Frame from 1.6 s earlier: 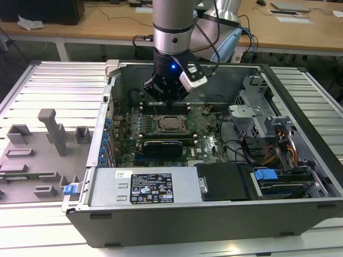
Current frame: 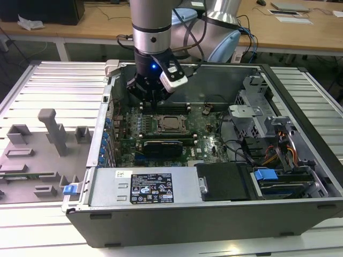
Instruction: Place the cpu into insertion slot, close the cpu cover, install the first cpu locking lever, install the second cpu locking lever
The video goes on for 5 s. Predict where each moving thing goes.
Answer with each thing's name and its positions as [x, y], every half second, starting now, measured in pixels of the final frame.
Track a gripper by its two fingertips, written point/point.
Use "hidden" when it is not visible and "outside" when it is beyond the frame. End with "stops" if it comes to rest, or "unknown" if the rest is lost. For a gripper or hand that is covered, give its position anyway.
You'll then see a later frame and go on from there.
first metal CPU locking lever: [155, 109] [155, 109] [155, 109] [155, 109] [155, 109] [155, 109] [157, 109] [162, 109] [168, 110] stops
gripper: [155, 112]/[154, 112] [151, 108]/[151, 108] [148, 105]/[148, 105] [147, 100]/[147, 100] [147, 100]/[147, 100] [150, 101]/[150, 101] [154, 101]/[154, 101] [158, 101]/[158, 101] [164, 101]/[164, 101] [168, 101]/[168, 101] [169, 101]/[169, 101]

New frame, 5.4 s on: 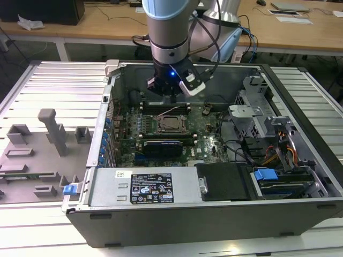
gripper: [173, 101]/[173, 101] [177, 101]/[176, 102] [177, 104]/[177, 104] [177, 106]/[177, 106] [177, 107]/[177, 107] [176, 107]/[176, 107] [176, 108]/[176, 108] [176, 109]/[175, 110] stops

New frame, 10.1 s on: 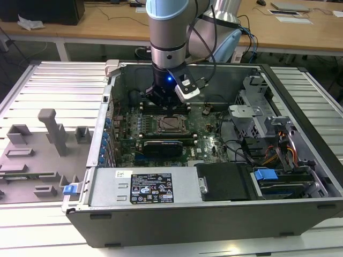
gripper: [170, 115]/[170, 115] [170, 117]/[170, 117] [171, 119]/[170, 119] [171, 122]/[170, 122] [172, 122]/[172, 122] [172, 121]/[172, 121] [173, 120]/[172, 120] [173, 120]/[172, 120] [173, 120]/[172, 120] [173, 119]/[172, 119] [173, 117]/[173, 117]

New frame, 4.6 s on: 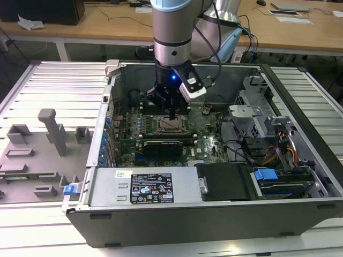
gripper: [173, 118]/[173, 118] [173, 117]/[173, 117] [173, 117]/[173, 117] [173, 117]/[173, 117] [173, 120]/[173, 120] [174, 122]/[173, 122] [174, 125]/[174, 125] [173, 126]/[173, 126] [173, 126]/[172, 126] [171, 126]/[171, 126] [169, 126]/[169, 126]

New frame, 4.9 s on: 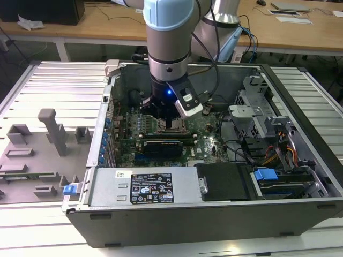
gripper: [169, 126]/[169, 126] [168, 128]/[167, 128] [166, 129]/[166, 130] [164, 130]/[164, 130] [162, 130]/[162, 130] [160, 131]/[160, 131] [159, 132]/[158, 132] [158, 132]/[157, 132] [157, 131]/[157, 131] [157, 130]/[157, 130] [158, 128]/[158, 128]

